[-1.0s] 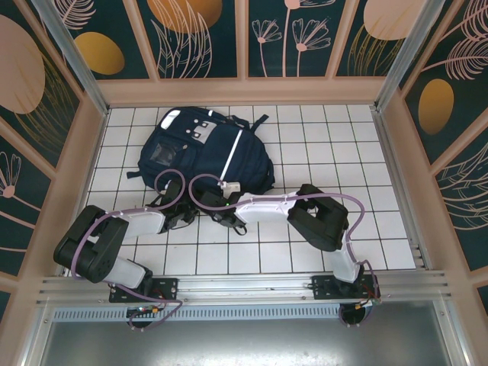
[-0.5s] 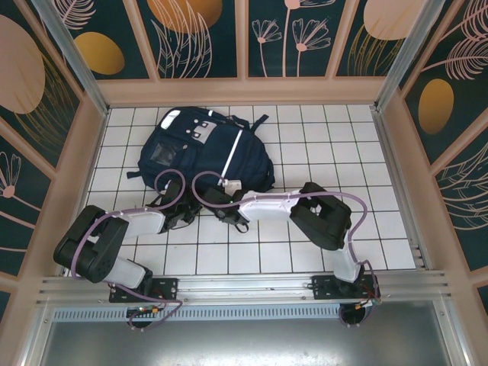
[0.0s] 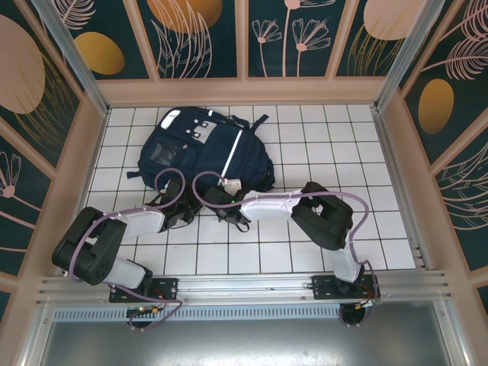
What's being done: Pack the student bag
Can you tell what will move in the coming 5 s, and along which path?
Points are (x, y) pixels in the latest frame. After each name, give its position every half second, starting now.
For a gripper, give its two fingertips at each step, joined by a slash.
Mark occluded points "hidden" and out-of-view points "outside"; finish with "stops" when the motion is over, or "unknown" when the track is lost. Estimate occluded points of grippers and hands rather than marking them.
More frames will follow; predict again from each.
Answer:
navy blue backpack: (205, 153) (191, 157) (179, 161) (175, 162) (175, 162) (173, 163) (175, 162) (177, 161) (180, 159) (180, 165) (174, 167)
left gripper: (197, 200)/(200, 204) (165, 189)/(169, 193) (146, 180)/(150, 185) (171, 199)/(165, 220) (186, 204)/(181, 224) (184, 205)/(177, 223) (166, 200)/(164, 214) (148, 194)/(152, 206) (144, 190)/(151, 199) (150, 185)/(156, 192) (144, 170)/(149, 177)
right gripper: (203, 199)/(207, 193) (221, 194)/(226, 188) (200, 195)/(204, 188) (194, 196)/(198, 189) (194, 196)/(198, 189) (194, 198)/(199, 191) (206, 180)/(210, 173) (217, 162)/(221, 156) (226, 147)/(229, 141) (210, 171)/(214, 164) (179, 193)/(184, 186)

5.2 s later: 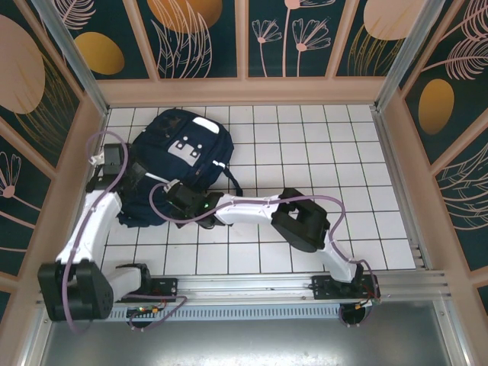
navy blue backpack: (172, 165) (172, 165) (172, 165) (172, 165) (176, 164) (180, 163) (188, 160) (198, 156) stops
left gripper: (140, 162)/(145, 169) (149, 198)/(151, 212) (154, 212)/(153, 230) (158, 216)/(155, 236) (169, 209)/(164, 228) (179, 202)/(174, 221) (203, 188)/(195, 207) (223, 170)/(219, 186) (149, 181)/(176, 176) (105, 188)/(148, 169) (111, 181)/(148, 166)
right gripper: (166, 198)/(171, 191) (167, 196)/(171, 189) (166, 195)/(171, 188) (170, 192)/(175, 185) (195, 177)/(199, 171) (220, 163)/(223, 156) (247, 153)/(250, 145) (277, 152)/(285, 141) (310, 155)/(340, 159) (333, 159)/(375, 171) (335, 163)/(373, 171)

